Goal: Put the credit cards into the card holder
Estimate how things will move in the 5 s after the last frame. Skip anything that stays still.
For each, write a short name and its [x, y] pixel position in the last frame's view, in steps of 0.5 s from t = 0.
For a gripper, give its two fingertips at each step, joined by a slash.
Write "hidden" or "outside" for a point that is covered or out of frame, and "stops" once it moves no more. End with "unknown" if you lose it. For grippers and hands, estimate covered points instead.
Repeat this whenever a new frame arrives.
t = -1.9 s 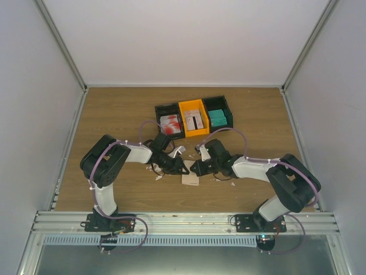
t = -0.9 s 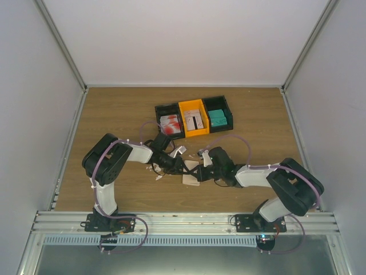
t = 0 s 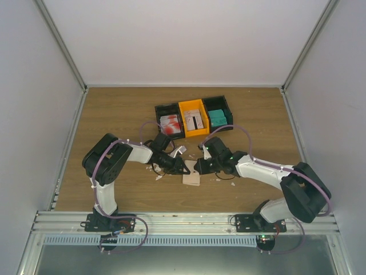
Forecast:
robot's left gripper: [187, 174]/[189, 174] [188, 174]/[189, 174] [188, 174]/[189, 174] [188, 174]/[189, 174] [184, 173]/[188, 173] [178, 176]/[181, 176] [180, 177]/[182, 176] [180, 177]/[182, 177] [176, 162]/[180, 162] [139, 129]/[158, 132] [106, 129]/[130, 133]
robot's right gripper: [195, 168]/[196, 168] [194, 172]/[197, 171] [194, 172]/[196, 171] [194, 171]/[195, 171] [195, 168]/[197, 168] [191, 170]/[195, 169] [192, 172]/[194, 172] [193, 174]/[194, 174] [189, 164]/[199, 162] [222, 145]/[242, 146] [245, 142]/[270, 146]

